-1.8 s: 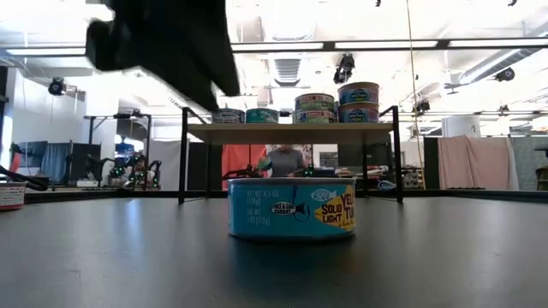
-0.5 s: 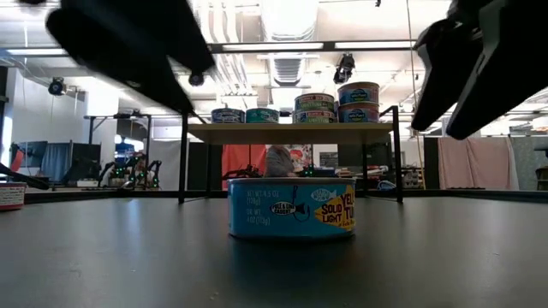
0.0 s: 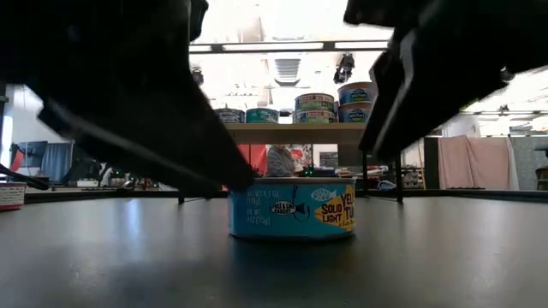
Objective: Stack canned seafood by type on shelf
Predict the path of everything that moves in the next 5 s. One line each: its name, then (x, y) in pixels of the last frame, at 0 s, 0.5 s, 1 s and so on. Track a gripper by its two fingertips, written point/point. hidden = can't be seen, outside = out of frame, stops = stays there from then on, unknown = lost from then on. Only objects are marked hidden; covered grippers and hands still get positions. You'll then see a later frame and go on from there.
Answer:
blue yellowfin tuna can: (291, 209) (285, 209) (241, 212) (197, 215) (231, 217) (265, 219) (259, 211) (247, 165) (247, 58) (246, 80) (245, 102)
left gripper: (212, 193)/(248, 187) (219, 220)/(229, 207) (182, 237)/(185, 208) (144, 255)/(141, 210) (226, 252)/(204, 212) (309, 249)/(266, 213) (296, 237)/(260, 204) (263, 185)/(239, 160) (245, 62)/(225, 57) (244, 84)/(227, 79) (243, 105)/(229, 101)
right gripper: (383, 161)/(363, 151) (376, 232)/(359, 203) (327, 227)/(316, 198) (277, 222)/(272, 192) (313, 239)/(292, 202) (348, 255)/(311, 212) (342, 221)/(311, 198) (329, 147)/(311, 144) (322, 33)/(319, 28) (290, 59)/(286, 55) (257, 85)/(254, 82)

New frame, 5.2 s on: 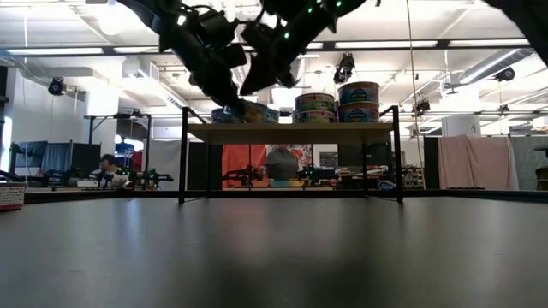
blue yellowfin tuna can: (245, 111) (241, 115) (240, 115) (245, 113) (250, 114) (253, 115) (255, 115) (259, 116) (261, 116) (258, 117) (265, 116)
left gripper: (243, 114)/(230, 110) (240, 119)/(226, 115) (239, 120)/(225, 115) (245, 116)/(228, 113) (251, 117)/(232, 114) (252, 119)/(233, 115) (247, 119)/(231, 115) (240, 119)/(227, 115) (228, 109)/(219, 108) (199, 65)/(192, 74) (146, 91)/(158, 76)
right gripper: (244, 95)/(241, 92) (247, 105)/(243, 103) (245, 106)/(241, 104) (243, 102)/(239, 99) (245, 103)/(241, 100) (247, 105)/(243, 102) (254, 107)/(249, 104) (264, 110)/(259, 107) (272, 112)/(266, 110) (268, 114)/(263, 110) (275, 113)/(270, 110)

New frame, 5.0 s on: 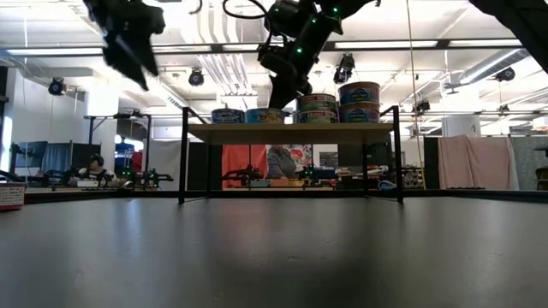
blue yellowfin tuna can: (265, 116) (277, 115) stops
blue yellowfin tuna can: hidden hidden hidden hidden hidden hidden hidden (396, 201) (475, 198) (500, 198) hidden
left gripper: (146, 91)/(158, 76) (91, 97)/(108, 84) (41, 82)/(45, 64) outside outside outside outside (201, 40)/(208, 34) (171, 87)/(179, 82) (149, 93)/(157, 88) (128, 90)/(137, 86)
right gripper: (275, 113)/(270, 110) (284, 65)/(281, 62) (283, 14)/(280, 11) outside outside outside outside outside (525, 121)/(519, 119) (524, 172)/(517, 169) (538, 170)/(531, 166)

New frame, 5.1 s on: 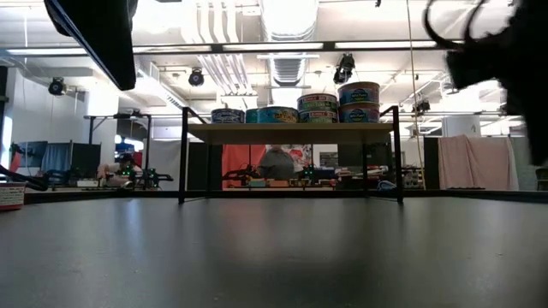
blue yellowfin tuna can: hidden hidden (492, 212) (436, 212) (414, 212) (412, 212) (413, 212) (403, 213) (375, 214) (372, 214) (396, 216)
left gripper: (124, 90)/(133, 86) (122, 91)/(137, 91) (106, 115)/(128, 124) (94, 100)/(116, 113) (62, 144)/(89, 149) (18, 228)/(52, 216) (31, 269)/(79, 239) (148, 288)/(179, 234) (324, 306)/(278, 235) (295, 275)/(274, 224) (396, 264)/(330, 227)
right gripper: (541, 166)/(534, 163) outside outside (481, 170)/(438, 121) (501, 178)/(471, 133) (535, 191)/(526, 151) (546, 228)/(546, 187) (546, 243)/(517, 201) (546, 231)/(441, 190) (546, 257)/(458, 222) (546, 257)/(450, 218)

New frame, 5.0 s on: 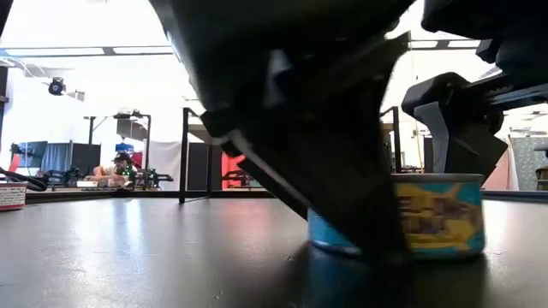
blue yellowfin tuna can: (396, 216) (404, 207) (412, 198) (382, 165) hidden hidden (246, 65) (270, 82) (276, 93) (270, 96) (271, 95)
left gripper: (396, 264)/(330, 227) (442, 251)/(344, 226) (488, 238)/(358, 226) (455, 200)/(332, 195) (320, 89)/(262, 84) (239, 31)/(222, 28) (250, 73)/(230, 72) (271, 90)/(253, 88) (276, 101)/(258, 98) (270, 105)/(252, 102) (271, 103)/(253, 103)
right gripper: (546, 257)/(450, 218) (536, 256)/(458, 218) (523, 255)/(467, 218) (500, 166)/(440, 165) outside outside outside (290, 48)/(285, 42) (282, 80)/(278, 77) (279, 92)/(275, 88) (277, 89)/(273, 86)

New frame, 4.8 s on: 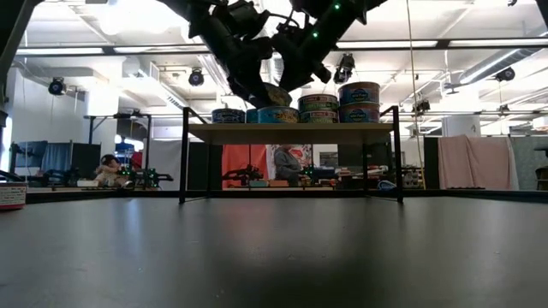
blue yellowfin tuna can: (271, 95) (271, 95) (275, 98) (279, 100) stops
red seafood can: (2, 196) (2, 196) (2, 196) (2, 196) (2, 196) (2, 196) (31, 196) (80, 197) (129, 197) (294, 199) (382, 199)
left gripper: (271, 104)/(253, 103) (272, 100)/(253, 104) (273, 98)/(255, 107) (258, 96)/(243, 107) (182, 93)/(175, 93) (106, 90)/(108, 79) (89, 105)/(92, 92) (111, 133)/(111, 123) (133, 160)/(129, 155) (146, 167)/(140, 163) (119, 196)/(113, 193)
right gripper: (283, 92)/(279, 89) (268, 85)/(264, 81) (273, 89)/(269, 86) (275, 89)/(270, 86) (262, 70)/(257, 66) (248, 50)/(244, 46) outside outside outside (310, 40)/(306, 37) (412, 125)/(405, 123)

